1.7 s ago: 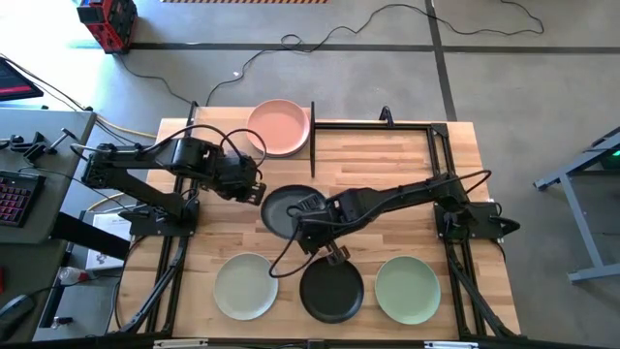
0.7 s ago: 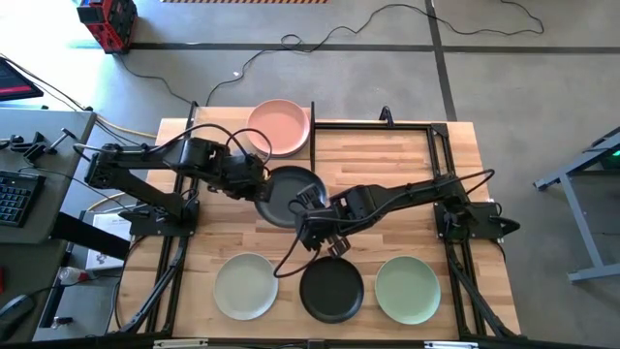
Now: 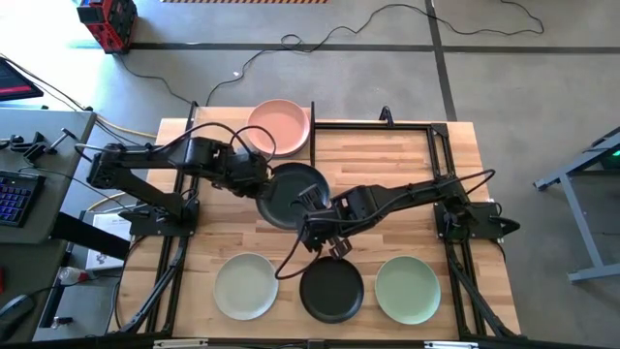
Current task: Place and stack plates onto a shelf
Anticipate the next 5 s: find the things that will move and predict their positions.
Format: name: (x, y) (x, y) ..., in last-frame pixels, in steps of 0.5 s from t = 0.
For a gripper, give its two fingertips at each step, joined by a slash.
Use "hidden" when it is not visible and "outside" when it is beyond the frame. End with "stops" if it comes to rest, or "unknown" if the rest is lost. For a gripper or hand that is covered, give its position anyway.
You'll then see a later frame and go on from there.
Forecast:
dark blue plate: (293, 196) (270, 179) (248, 161) (227, 144) (209, 127) (212, 126) (220, 130) stops
robot's left gripper: (259, 192)/(259, 192) (249, 191)/(249, 191) (222, 173)/(222, 173) (192, 149)/(192, 149) (173, 133)/(173, 133) (181, 134)/(182, 134) (190, 135)/(190, 135) (192, 135)/(193, 135) (192, 136)/(196, 136) (190, 142)/(196, 142) (175, 131)/(181, 132)
robot's right gripper: (312, 222)/(312, 222) (316, 224)/(312, 217) (330, 223)/(327, 213) stops

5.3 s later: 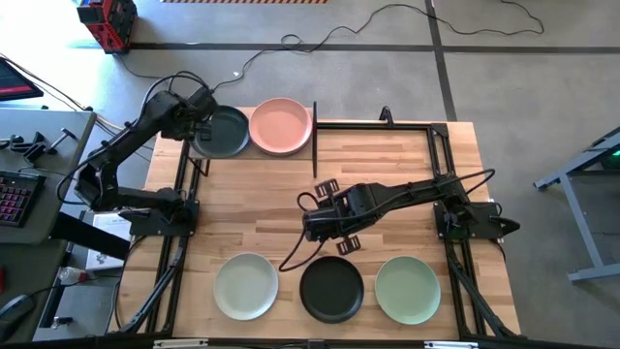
robot's left gripper: (174, 132)/(180, 132) (180, 132)/(186, 134) (182, 133)/(187, 134) (176, 131)/(180, 132) (181, 132)/(185, 134) (189, 135)/(193, 137) (181, 143)/(185, 145) (187, 141)/(191, 143) (190, 138)/(194, 140) (179, 137)/(183, 139) (184, 140)/(187, 142)
robot's right gripper: (329, 221)/(326, 211) (329, 217)/(326, 207) (328, 217)/(325, 207) (331, 199)/(329, 189) (304, 172)/(306, 162) (301, 167)/(305, 158) stops

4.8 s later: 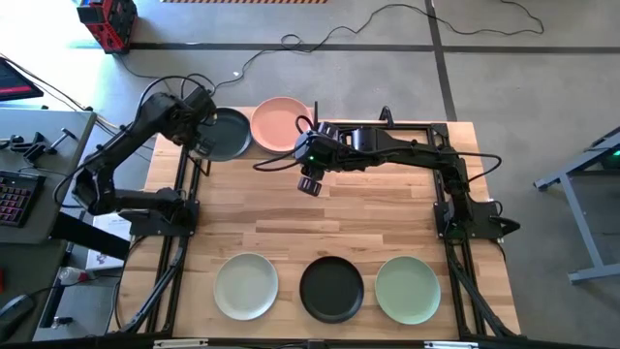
robot's left gripper: (184, 140)/(188, 142) (184, 139)/(188, 141) (190, 140)/(194, 141) (188, 140)/(192, 141) (188, 143)/(192, 145) (185, 163)/(188, 165) (183, 171)/(185, 173) (198, 169)/(201, 171) (204, 172)/(206, 174) (206, 167)/(208, 170) (206, 167)/(208, 170)
robot's right gripper: (302, 164)/(306, 155) (302, 164)/(306, 155) (301, 161)/(304, 151) (299, 160)/(303, 151) (298, 175)/(303, 168) (307, 216)/(311, 207) (310, 231)/(314, 223) (325, 253)/(325, 242) (326, 262)/(328, 251) (323, 262)/(327, 253) (334, 266)/(336, 257)

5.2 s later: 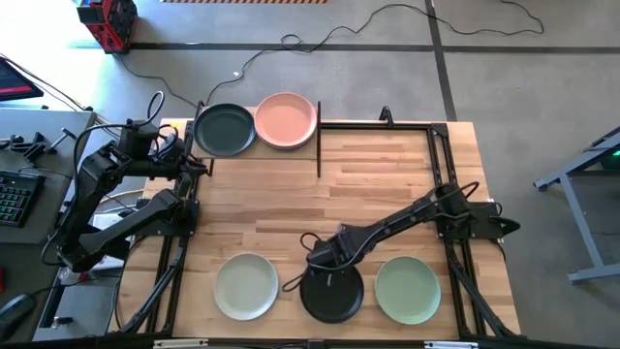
black plate: (331, 289) (331, 289) (331, 289) (331, 291) (328, 294) (323, 287) (320, 275) (298, 240) (283, 191) (287, 172) (288, 160)
robot's left gripper: (206, 167)/(208, 170) (206, 167)/(208, 170) (206, 167)/(208, 170) (206, 167)/(208, 170) (206, 167)/(208, 170) (206, 167)/(208, 170) (206, 165)/(209, 170) (209, 155)/(212, 159) (220, 141)/(223, 144) (237, 141)/(240, 144) (253, 142)/(256, 146)
robot's right gripper: (337, 264)/(339, 255) (340, 263)/(341, 254) (339, 265)/(340, 256) (340, 264)/(340, 261) (337, 265)/(337, 265) (334, 259)/(334, 259) (331, 248)/(331, 247) (315, 217)/(315, 217) (307, 170)/(307, 170) (310, 151)/(310, 151) (311, 143)/(311, 143)

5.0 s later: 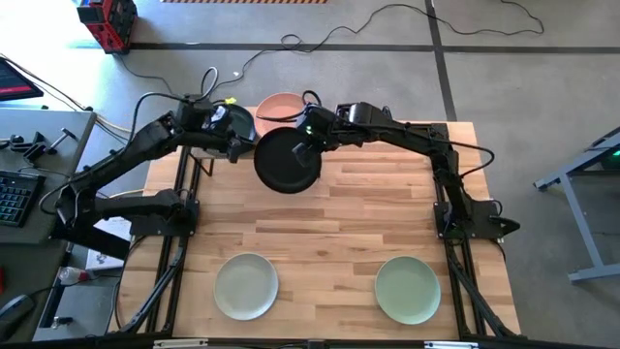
black plate: (288, 160) (288, 160) (287, 162) (286, 162) (268, 150) (242, 122) (233, 123) (224, 125) (224, 127) (226, 130) (226, 132)
robot's left gripper: (253, 142)/(256, 146) (261, 144)/(264, 147) (264, 148)/(264, 148) (263, 147)/(263, 147) (244, 141)/(244, 142) (216, 124)/(217, 123) (194, 124)/(194, 124) (192, 130)/(193, 130) (194, 131)/(196, 130) (193, 140)/(199, 138) (189, 140)/(195, 138)
robot's right gripper: (311, 143)/(311, 143) (312, 141)/(312, 141) (311, 142)/(311, 142) (307, 144)/(310, 141) (307, 140)/(313, 132) (312, 133)/(317, 125) stops

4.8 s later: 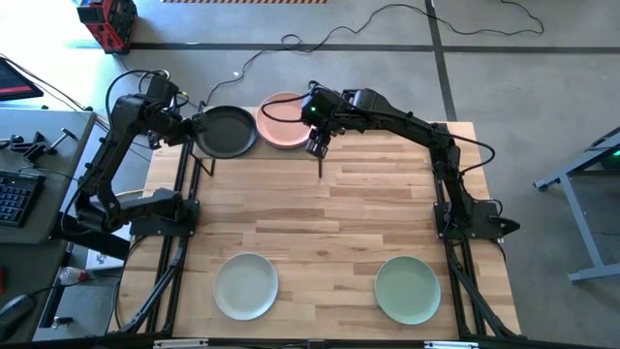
robot's left gripper: (191, 141)/(197, 138) (184, 142)/(189, 140) (183, 141)/(187, 139) (193, 142)/(198, 140) (190, 140)/(195, 139) (201, 149)/(204, 149) (209, 171)/(212, 172) (230, 161)/(230, 164) (245, 164)/(244, 167) (248, 171)/(248, 174) (248, 171)/(248, 174)
robot's right gripper: (313, 134)/(317, 125) (313, 134)/(317, 125) (312, 134)/(317, 125) (312, 134)/(317, 125) (316, 137)/(321, 128) (323, 169)/(329, 162) (323, 220)/(331, 213) (339, 261)/(349, 258) (357, 281)/(368, 280) (370, 292)/(381, 292) (376, 292)/(385, 292)

